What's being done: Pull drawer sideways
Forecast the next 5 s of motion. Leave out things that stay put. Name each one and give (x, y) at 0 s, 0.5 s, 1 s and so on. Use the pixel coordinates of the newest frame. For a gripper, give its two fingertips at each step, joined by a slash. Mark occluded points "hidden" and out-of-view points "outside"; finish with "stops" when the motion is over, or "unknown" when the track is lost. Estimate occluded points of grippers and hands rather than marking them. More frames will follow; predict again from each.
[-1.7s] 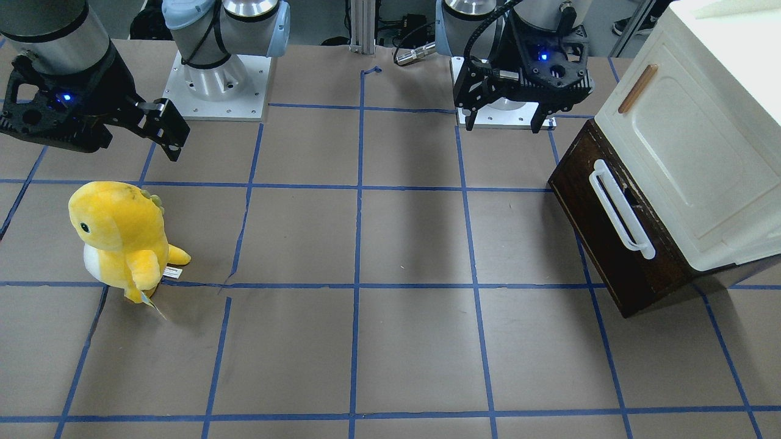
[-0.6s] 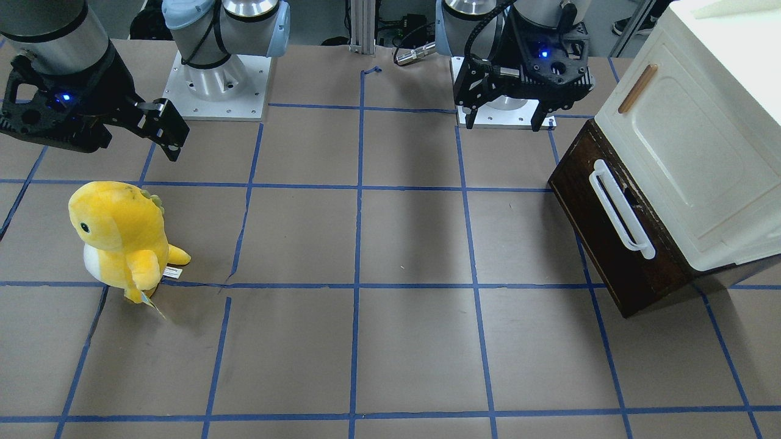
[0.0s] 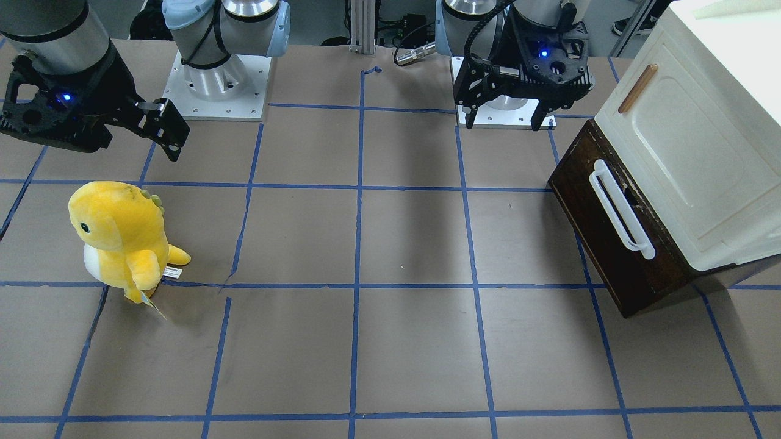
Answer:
robot's left gripper: (531, 128)/(471, 126) (531, 133)/(472, 134) (506, 170)/(454, 175) (518, 180)/(472, 189) (562, 185)/(521, 194) (588, 193)/(553, 202) (608, 196)/(573, 204) (618, 194)/(583, 203) (623, 195)/(591, 203) (618, 198)/(604, 201) (614, 198)/(605, 201)

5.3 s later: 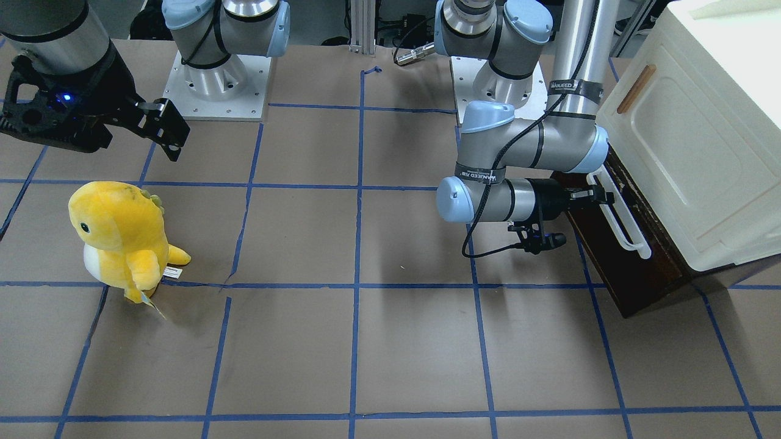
dark brown drawer with white handle: (672, 204) (671, 205) (666, 206) (661, 207) (655, 208) (649, 209) (643, 210) (638, 211) (634, 212) (629, 212) (626, 213)
robot's left gripper: (613, 198)/(604, 200) (612, 198)/(603, 200) (607, 199)/(598, 201) (603, 200)/(594, 202) (596, 201)/(587, 203) (587, 203)/(578, 205) (581, 204)/(572, 206) (577, 205)/(569, 207) (572, 206)/(564, 208) (569, 206)/(561, 208) (566, 206)/(558, 208)

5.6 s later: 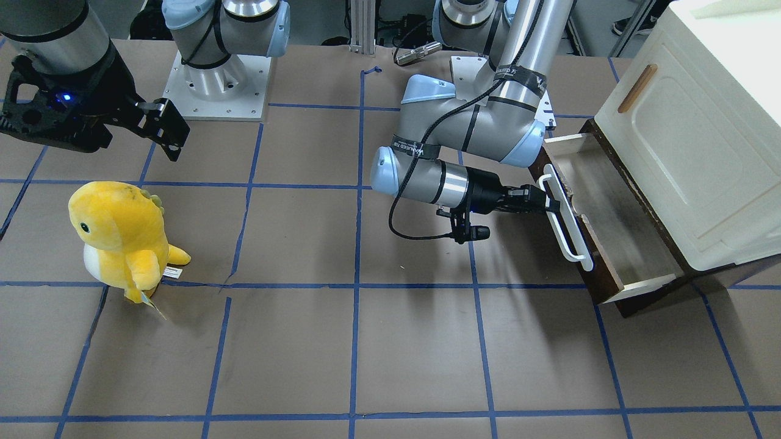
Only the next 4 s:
robot's left gripper: (560, 207)/(552, 209) (561, 206)/(549, 209) (555, 198)/(520, 208) (522, 185)/(474, 195) (506, 154)/(451, 161) (530, 139)/(473, 143) (534, 131)/(475, 134) stops

